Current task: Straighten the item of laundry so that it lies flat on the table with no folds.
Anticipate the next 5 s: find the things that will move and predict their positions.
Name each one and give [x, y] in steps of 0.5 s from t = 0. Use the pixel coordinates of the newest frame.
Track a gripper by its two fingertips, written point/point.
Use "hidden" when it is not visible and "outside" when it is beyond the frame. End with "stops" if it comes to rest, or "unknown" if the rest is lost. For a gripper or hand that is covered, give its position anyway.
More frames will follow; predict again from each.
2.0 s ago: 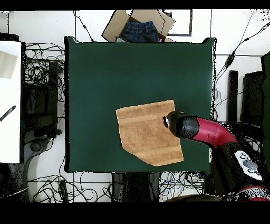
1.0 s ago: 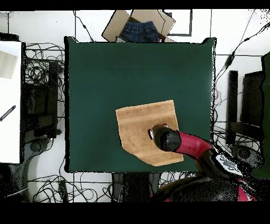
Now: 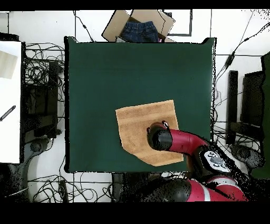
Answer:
gripper: [155, 126]/[162, 123] [161, 125]/[168, 122] [163, 127]/[171, 125] stops

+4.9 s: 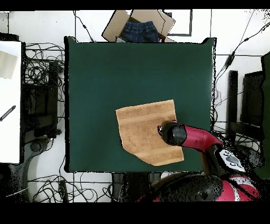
tan towel: [150, 131] [151, 130] [152, 130] [152, 130] [152, 130] [152, 130] [152, 130] [152, 130] [153, 128] [156, 122] [159, 114]
gripper: [164, 126]/[169, 124] [167, 125]/[169, 124] [168, 124]/[169, 124] [169, 124]/[169, 124] [169, 124]/[169, 124] [169, 123]/[169, 123] [169, 123]/[169, 123] [169, 123]/[169, 123] [169, 122]/[169, 122] [171, 113]/[171, 113] [175, 102]/[175, 102]

